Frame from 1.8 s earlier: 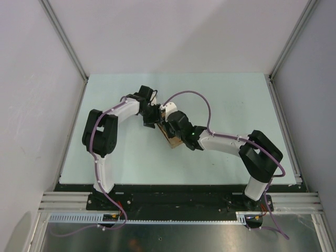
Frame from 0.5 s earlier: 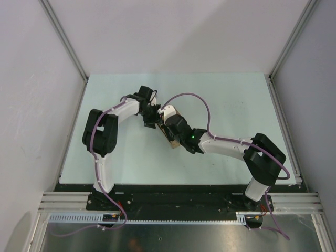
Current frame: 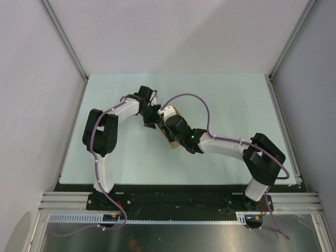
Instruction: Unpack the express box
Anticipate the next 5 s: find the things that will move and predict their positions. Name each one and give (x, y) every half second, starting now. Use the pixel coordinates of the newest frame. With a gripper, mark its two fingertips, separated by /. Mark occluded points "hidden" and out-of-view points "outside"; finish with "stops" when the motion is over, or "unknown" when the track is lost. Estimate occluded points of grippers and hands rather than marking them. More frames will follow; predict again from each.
brown cardboard box: (174, 128) (174, 128) (175, 127) (176, 127) (176, 127) (175, 126) (174, 125) (174, 125) (174, 127) (177, 129) (181, 130)
robot's left gripper: (156, 128)/(163, 126) (156, 128)/(163, 126) (158, 127)/(163, 126) (158, 127)/(163, 126) (159, 127)/(164, 126) (158, 127)/(164, 126) (154, 116)/(163, 114) (151, 104)/(159, 103) (153, 118)/(157, 117) (158, 129)/(162, 129) (156, 119)/(160, 119)
robot's right gripper: (167, 131)/(168, 131) (168, 135)/(169, 134) (172, 139)/(173, 139) (172, 141)/(173, 140) (175, 140)/(176, 139) (182, 139)/(183, 138) (194, 129)/(195, 128) (198, 122)/(199, 121) (191, 126)/(192, 126) (180, 144)/(181, 143) (192, 139)/(193, 138)

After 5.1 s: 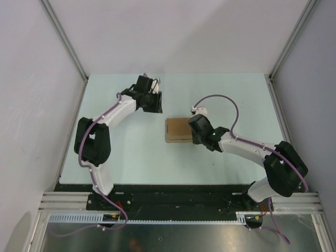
brown cardboard box: (182, 130) (185, 124) (182, 122) (182, 122) (183, 121) (182, 121) (179, 119) (176, 117) (164, 111) (172, 111) (169, 110)
yellow utility knife: hidden hidden hidden hidden hidden hidden hidden hidden (196, 118) (191, 116) (184, 115)
robot's left gripper: (156, 111)/(162, 112) (170, 114)/(178, 115) (173, 126)/(179, 127) (169, 120)/(176, 121) (170, 115)/(176, 116) (172, 116)/(173, 116) (168, 115)/(169, 115) (166, 116)/(166, 115) (162, 122)/(162, 122) stops
robot's right gripper: (195, 137)/(197, 137) (202, 125)/(204, 125) (201, 119)/(202, 119) (203, 114)/(204, 114) (207, 113)/(209, 113) (207, 114)/(209, 115) (204, 116)/(205, 116) (202, 116)/(203, 116) (197, 115)/(198, 115) (192, 113)/(193, 113) (184, 112)/(185, 112)

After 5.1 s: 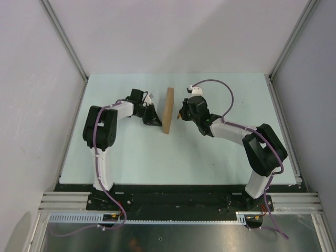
brown cardboard box: (168, 110) (170, 110) (169, 111) (169, 112) (168, 115) (168, 119) (171, 125) (169, 123) (168, 122) (168, 123) (168, 126)
yellow utility knife: (182, 114) (182, 115) (185, 117) hidden hidden (206, 108) (204, 104) (195, 103) (188, 99) (189, 104) (191, 110)
robot's left gripper: (162, 125)/(162, 125) (162, 130)/(164, 129) (153, 106)/(164, 105) (161, 100)/(174, 101) (165, 101)/(174, 103) (168, 110)/(173, 112) (166, 126)/(172, 131) (162, 123)/(168, 129) (161, 119)/(170, 127) (162, 115)/(172, 123) (161, 119)/(171, 127)
robot's right gripper: (182, 111)/(183, 111) (180, 110)/(181, 110) (189, 113)/(190, 113) (195, 113)/(196, 113) (199, 111)/(201, 111) (204, 106)/(206, 106) (204, 101)/(205, 101) (194, 100)/(195, 100) (187, 97)/(188, 97) (184, 104)/(185, 104) (185, 112)/(186, 112)

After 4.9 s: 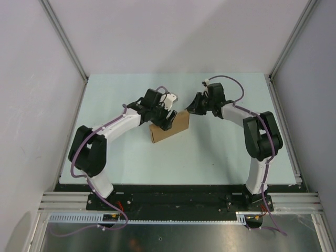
brown cardboard box: (169, 125) (164, 131) (164, 133) (164, 133) (164, 133) (164, 131) (165, 133) (165, 133) (165, 133) (165, 133) (166, 130)
yellow utility knife: (191, 109) (188, 118) (187, 120) (188, 116) (198, 109) (195, 124) (195, 119) stops
robot's left gripper: (161, 119)/(171, 127) (160, 120)/(171, 129) (161, 117)/(173, 127) (165, 117)/(176, 125) (168, 117)/(179, 124) (168, 117)/(178, 124) (169, 119)/(178, 126) (169, 119)/(178, 126) (169, 119)/(178, 125) (169, 119)/(178, 125) (170, 117)/(179, 122)
robot's right gripper: (186, 111)/(187, 111) (184, 120)/(185, 120) (184, 121)/(185, 122) (188, 114)/(189, 114) (199, 106)/(200, 106) (194, 122)/(195, 123) (195, 115)/(196, 115) (194, 116)/(195, 116) stops

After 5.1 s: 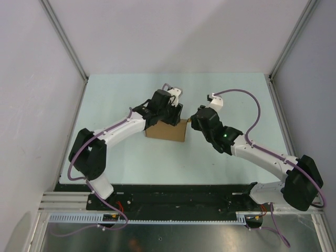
brown cardboard box: (166, 129) (164, 130) (153, 147) (150, 151) (151, 151) (157, 147) (167, 140) (169, 138) stops
yellow utility knife: (193, 120) (191, 126) (198, 122) (190, 124) (182, 126) (184, 125) (188, 124) stops
robot's left gripper: (171, 117)/(179, 121) (171, 114)/(179, 117) (159, 136)/(168, 140) (147, 128)/(159, 131) (126, 153)/(142, 151) (141, 151)/(154, 149) (154, 131)/(165, 130) (155, 132)/(157, 132) (155, 132)/(155, 132) stops
robot's right gripper: (193, 118)/(194, 118) (190, 124)/(191, 124) (202, 118)/(203, 118) (188, 124)/(189, 124) (181, 125)/(182, 125) (183, 123)/(184, 123) (188, 122)/(189, 122) stops

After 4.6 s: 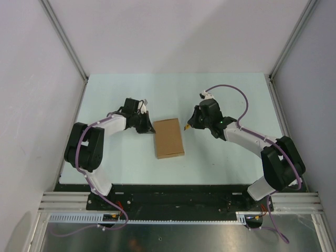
brown cardboard box: (169, 138) (169, 138) (169, 138) (169, 138) (169, 138) (159, 136) (153, 135) stops
yellow utility knife: (190, 124) (189, 125) (189, 125) (190, 126) (190, 126) (184, 127) (177, 128) (172, 128) (171, 129) (166, 135) (160, 140)
robot's left gripper: (154, 132)/(154, 132) (154, 133)/(154, 133) (154, 134)/(154, 134) (154, 133)/(154, 133) (153, 133)/(153, 133) (144, 139)/(144, 139) (141, 139)/(141, 139) (131, 134)/(134, 133) (136, 122)/(149, 119) (148, 128)/(160, 128) (150, 128)/(157, 129)
robot's right gripper: (190, 122)/(191, 122) (189, 123)/(190, 123) (189, 123)/(190, 123) (190, 124)/(191, 124) (189, 124)/(191, 124) (188, 124)/(189, 124) (173, 128)/(174, 127) (172, 127)/(173, 126) (171, 126)/(172, 125) (168, 132)/(169, 131) (157, 141)/(157, 140)

